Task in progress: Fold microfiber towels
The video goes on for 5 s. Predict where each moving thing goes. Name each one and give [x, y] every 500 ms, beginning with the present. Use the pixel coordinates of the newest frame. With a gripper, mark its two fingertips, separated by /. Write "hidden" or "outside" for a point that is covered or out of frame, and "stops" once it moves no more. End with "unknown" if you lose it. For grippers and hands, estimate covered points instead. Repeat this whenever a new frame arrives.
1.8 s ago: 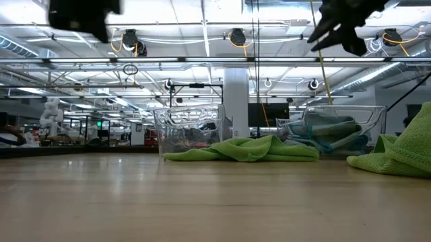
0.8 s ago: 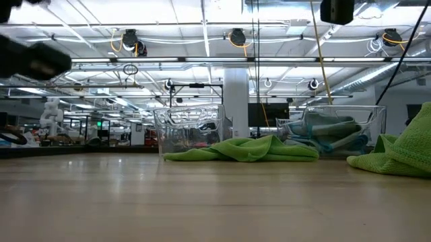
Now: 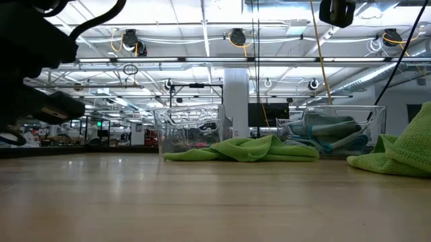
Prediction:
green microfiber towel: hidden hidden hidden hidden [70, 123] [188, 99] [224, 73] [210, 67] stops
robot's left gripper: outside outside outside outside [133, 56]/[133, 56] outside outside outside outside stops
robot's right gripper: outside outside/[282, 11] [275, 10]/[275, 21] [286, 24]/[287, 34] [277, 39]/[279, 47] outside/[250, 2] outside outside outside outside outside

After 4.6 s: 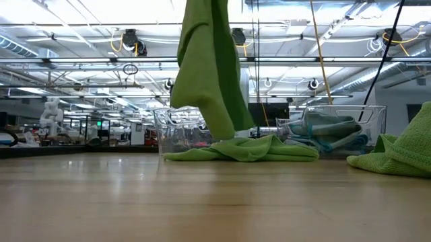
green microfiber towel: [211, 65] [212, 65] [212, 67] [256, 50] [261, 48] [262, 46] [263, 44] [258, 44] [254, 44] stops
robot's left gripper: outside outside outside outside outside [192, 19]/[199, 5] [208, 25]/[222, 5] [220, 39]/[228, 27] [224, 36]/[224, 35] [229, 27]/[234, 17] [226, 20]/[233, 7]

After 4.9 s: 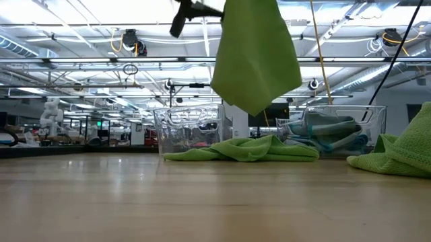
green microfiber towel: [255, 46] [255, 43] [255, 41] [263, 42] [291, 47] [282, 48] [276, 50] [273, 54] [254, 64] [220, 72] [155, 77]
robot's left gripper: [228, 14]/outside [218, 36]/[225, 24] [234, 37]/[236, 32] [235, 19]/[235, 19] [223, 11]/[224, 10] [226, 31]/[235, 14] [235, 36]/[235, 35] [214, 30]/[214, 29] [187, 17]/[187, 17] outside outside

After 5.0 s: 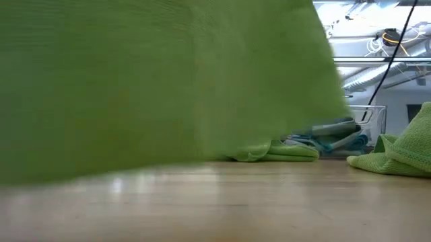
green microfiber towel: [155, 77] [162, 109] [168, 140] [174, 105] [152, 108] [154, 106] [156, 113] [164, 124] [176, 130] [181, 132] [180, 134]
robot's left gripper: outside outside [95, 65]/[95, 65] outside outside outside outside [88, 41]/[88, 41] [118, 63]/[118, 63] [121, 69]/[121, 69] [112, 76]/[112, 76]
robot's right gripper: outside outside [211, 53]/[211, 53] outside outside [239, 26]/[239, 27] [251, 43]/[251, 43] [256, 64]/[256, 64] [250, 70]/[250, 70] [250, 70]/[250, 71] [255, 83]/[255, 84]

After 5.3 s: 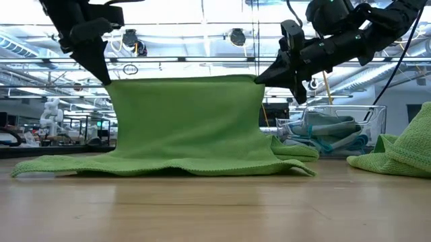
robot's left gripper: [108, 84]/[108, 84] [102, 88]/[102, 88] [97, 93]/[97, 93] [86, 104]/[86, 104] [68, 110]/[68, 110] [60, 104]/[60, 104] [82, 96]/[82, 96] [108, 73]/[109, 73] [108, 77]/[108, 77] [96, 87]/[96, 87] [77, 100]/[77, 99]
robot's right gripper: [255, 83]/[255, 84] [260, 90]/[260, 90] [269, 90]/[269, 91] [283, 96]/[283, 96] [288, 97]/[288, 97] [291, 97]/[291, 98] [277, 94]/[278, 94] [253, 81]/[253, 81] [253, 85]/[253, 85] [262, 95]/[262, 95] [267, 99]/[267, 100]

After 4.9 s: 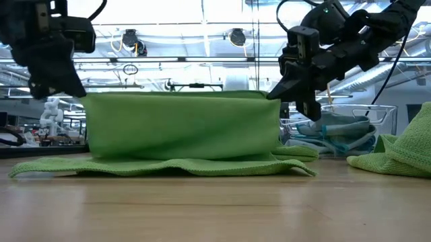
green microfiber towel: [175, 139] [174, 138] [172, 141] [166, 156] [164, 163] [164, 163] [169, 163] [176, 163] [135, 166] [91, 168] [91, 168]
robot's left gripper: [81, 97]/[81, 97] [73, 101]/[73, 101] [74, 102]/[74, 102] [69, 104]/[69, 98] [62, 105]/[63, 93] [64, 117]/[68, 105] [90, 137]/[94, 123] [100, 186]/[105, 179] [8, 182]/outside [19, 125]/[17, 119] [14, 149]/[27, 143]
robot's right gripper: [267, 101]/[267, 101] [268, 93]/[268, 93] [278, 89]/[278, 90] [288, 82]/[289, 97] [293, 91]/[295, 111] [286, 94]/[291, 113] [276, 84]/[283, 104] [276, 26]/[282, 54] [224, 63]/[237, 87] [202, 83]/[216, 100] [202, 86]/[216, 102]

